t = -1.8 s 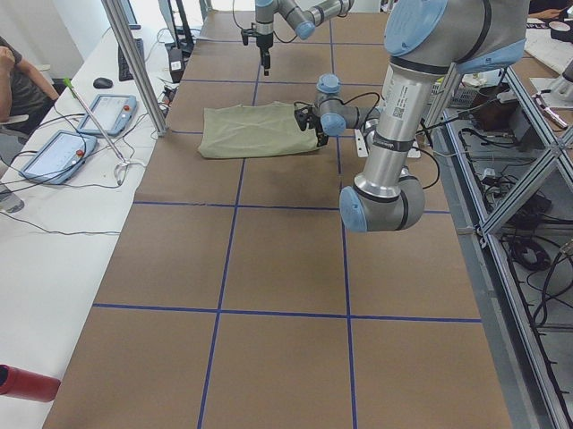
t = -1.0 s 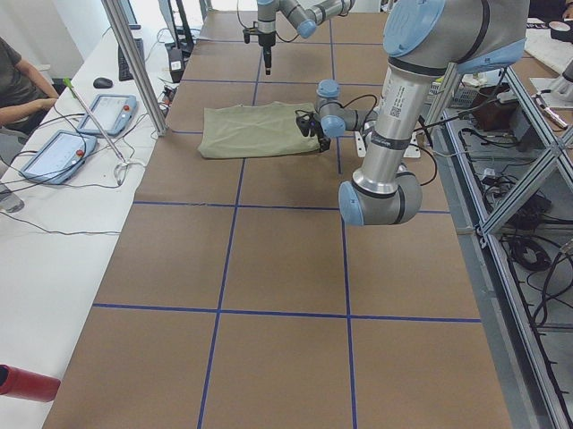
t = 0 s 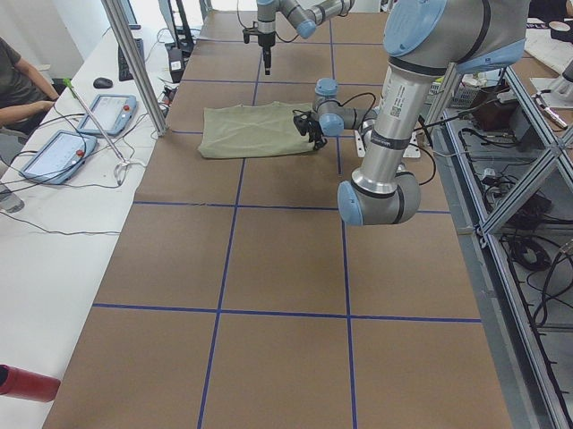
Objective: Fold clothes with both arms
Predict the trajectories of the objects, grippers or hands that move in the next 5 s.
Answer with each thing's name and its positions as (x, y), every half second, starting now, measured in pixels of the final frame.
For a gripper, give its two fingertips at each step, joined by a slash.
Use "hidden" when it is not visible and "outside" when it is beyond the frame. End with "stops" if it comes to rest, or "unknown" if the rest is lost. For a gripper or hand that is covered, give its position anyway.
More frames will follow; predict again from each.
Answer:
robot's left gripper: (316, 151)/(311, 143) (316, 150)/(312, 144) (316, 144)/(316, 143) (319, 140)/(318, 139) (321, 140)/(321, 140) stops
robot's right gripper: (268, 76)/(267, 67) (268, 76)/(267, 67) (269, 76)/(268, 68) (281, 88)/(284, 78) (302, 103)/(307, 93) (312, 111)/(318, 101) (313, 115)/(320, 105) (313, 117)/(319, 106) (313, 117)/(319, 107) (315, 115)/(317, 112) (315, 113)/(316, 112)

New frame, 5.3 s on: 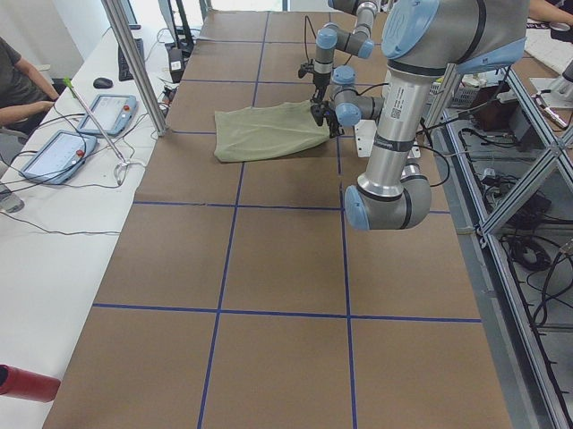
olive green cloth: (269, 131) (282, 132) (295, 133) (292, 135) (286, 136) (280, 138) (276, 139) (273, 139) stops
robot's left gripper: (331, 138)/(330, 137) (352, 128)/(351, 127) (355, 119)/(354, 118) (319, 119)/(319, 118) (290, 128)/(289, 127) (271, 133)/(271, 132) (239, 153)/(237, 145) (224, 162)/(221, 145) (225, 162)/(226, 145) stops
robot's right gripper: (318, 110)/(318, 110) (337, 99)/(337, 99) (342, 98)/(342, 97) (310, 96)/(311, 96) (286, 106)/(287, 105) (269, 112)/(270, 111) (247, 114)/(254, 111) (234, 106)/(247, 102) (241, 111)/(253, 105) (249, 120)/(260, 113) (253, 121)/(256, 118)

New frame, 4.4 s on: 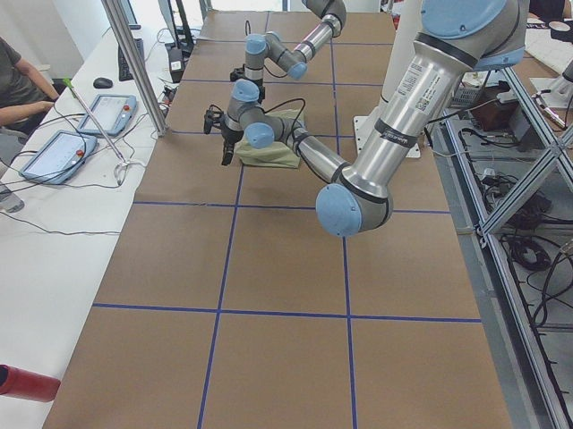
robot's left gripper: (224, 165)/(227, 147) (225, 165)/(227, 147) (225, 165)/(227, 147) (225, 164)/(227, 146) (225, 162)/(228, 143) (233, 170)/(238, 150) (232, 206)/(242, 186) (221, 254)/(240, 234) (217, 290)/(237, 266) (220, 310)/(239, 284) (236, 322)/(250, 292)
robot's right gripper: (248, 119)/(259, 112) (252, 121)/(258, 117) (252, 116)/(252, 116) (248, 112)/(250, 111) (240, 106)/(251, 98) (252, 75)/(260, 65) (268, 48)/(272, 38) (280, 23)/(280, 14) (287, 11)/(285, 3) stops

